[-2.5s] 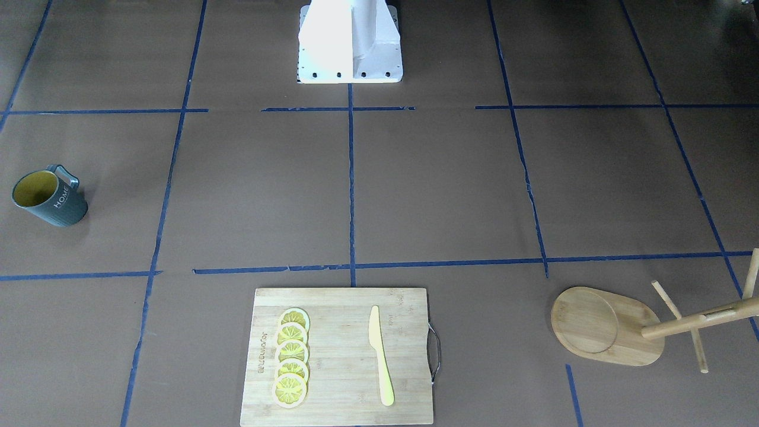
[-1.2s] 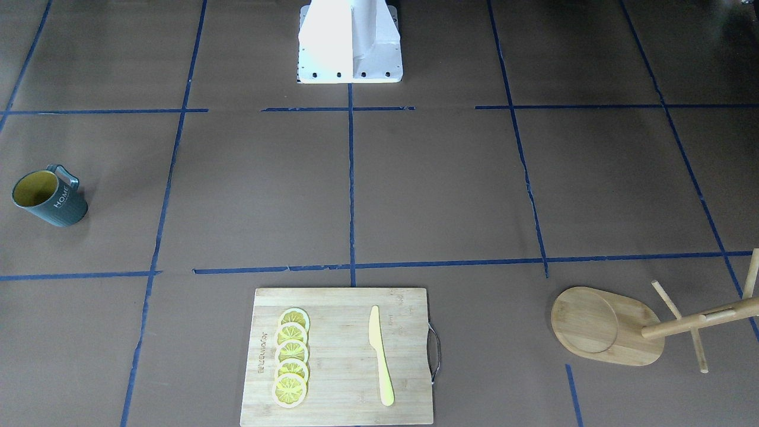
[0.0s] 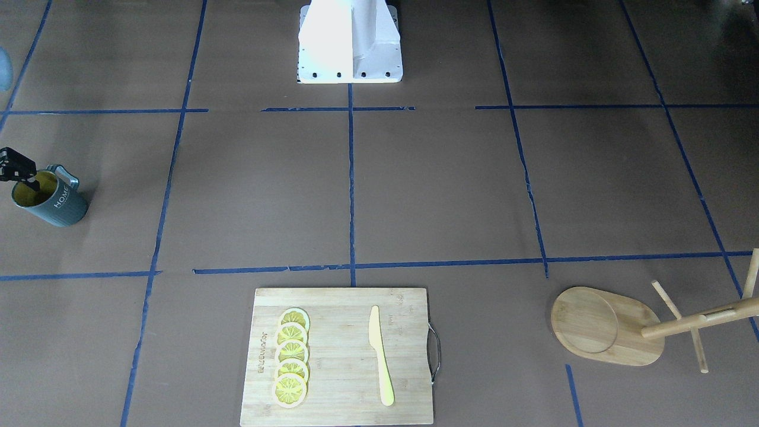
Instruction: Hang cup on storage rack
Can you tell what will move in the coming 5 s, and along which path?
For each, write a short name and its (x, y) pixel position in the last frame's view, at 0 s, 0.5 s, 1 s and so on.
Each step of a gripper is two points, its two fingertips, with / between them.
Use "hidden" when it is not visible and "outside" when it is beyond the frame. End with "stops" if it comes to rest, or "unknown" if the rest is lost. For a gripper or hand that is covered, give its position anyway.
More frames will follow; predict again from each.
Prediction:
blue mug with yellow interior: (51, 197) (52, 196) (54, 196) (62, 196) (99, 197) (170, 191) (242, 184) (310, 178) (338, 179) (355, 179) (355, 179)
robot's right gripper: (10, 182)/outside (20, 189)/outside (7, 200)/(0, 202) (11, 199)/(8, 200) (55, 199)/(52, 199) (144, 197)/(142, 197) (230, 191)/(229, 190) (289, 173)/(287, 172) (329, 172)/(327, 171) (334, 175)/(323, 168) (347, 171)/(311, 154)

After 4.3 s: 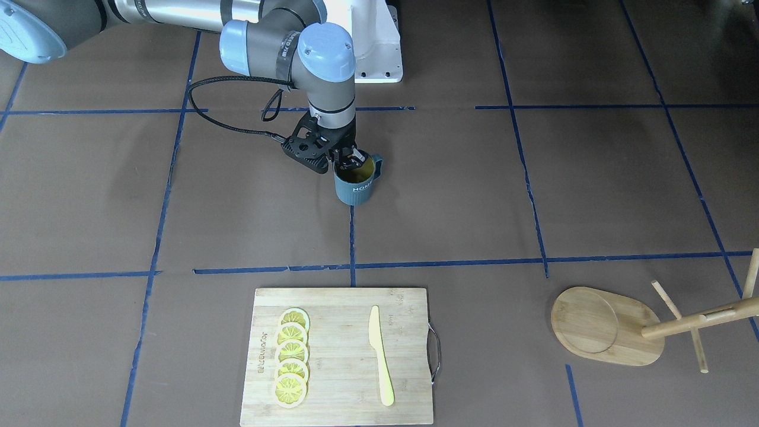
robot's left gripper: outside/(758, 154) outside/(758, 155) outside/(757, 155) outside/(746, 156) outside/(742, 159) outside/(742, 166) outside/(742, 170) outside/(716, 177) (637, 210)/(600, 178) (520, 197)/(489, 164) (430, 180)/(403, 148)
robot's right gripper: (330, 173)/(328, 171) (344, 175)/(316, 161) (334, 162)/(293, 146) (232, 184)/(179, 174) (36, 185)/outside outside outside outside stops

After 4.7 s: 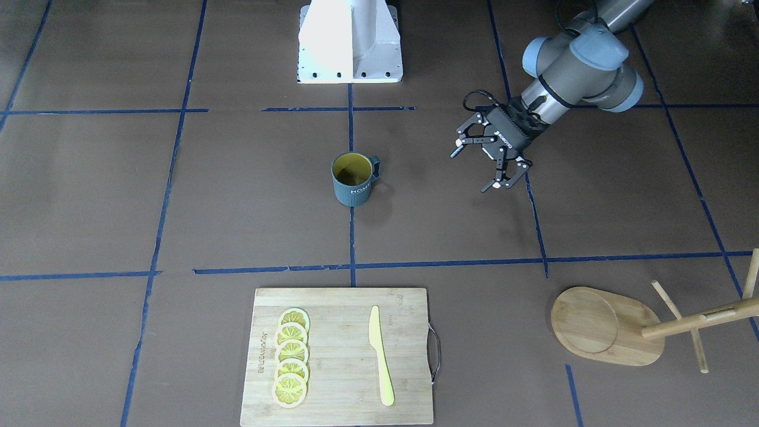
blue mug with yellow interior: (355, 179) (355, 179) (355, 179) (355, 179) (355, 179) (352, 178) (349, 177) (352, 181) (375, 203) (435, 228) (495, 254)
robot's left gripper: (476, 191)/(448, 158) (403, 176)/(378, 145) (379, 171)/(354, 141) (375, 180)/(351, 153) (369, 181)/(348, 156) (359, 176)/(353, 168) (353, 169)/(347, 162) (355, 171)/(347, 164) (374, 190)/(367, 186) (412, 209)/(410, 210) (467, 224)/(473, 227)

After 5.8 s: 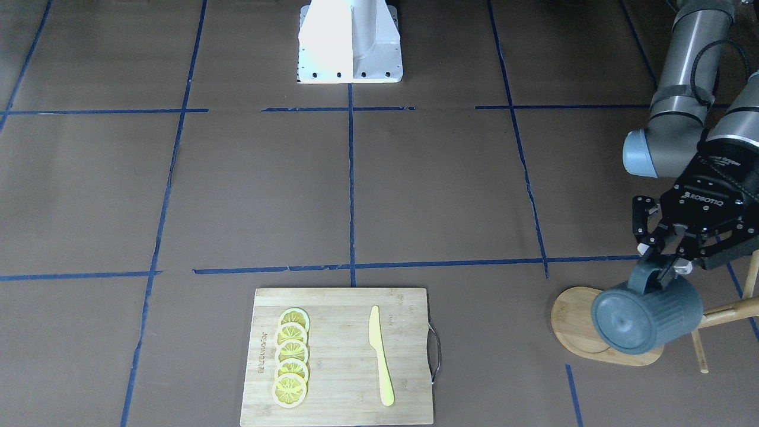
blue mug with yellow interior: (648, 312) (664, 311) (680, 309) (689, 308) (691, 311) (694, 317) stops
robot's left gripper: (640, 284)/(657, 292) (668, 284)/(686, 291) (675, 280)/(692, 287) (678, 282)/(694, 289) (682, 284)/(698, 290) (684, 288)/(700, 295) (672, 283)/(717, 301) (663, 272)/(732, 298) (655, 241)/(723, 265) (648, 220)/(691, 231) (678, 233)/(686, 230)

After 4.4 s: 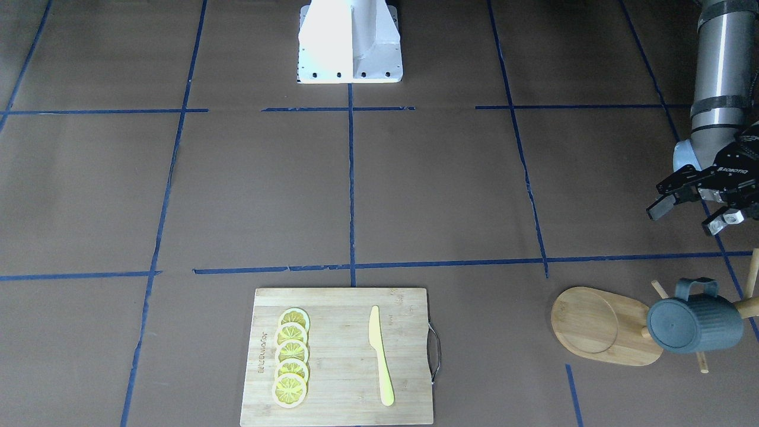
robot's left gripper: (647, 220)/(696, 233) (675, 231)/(687, 229) (698, 248)/(685, 237) (736, 261)/(707, 247) outside/(745, 260) outside outside outside outside stops

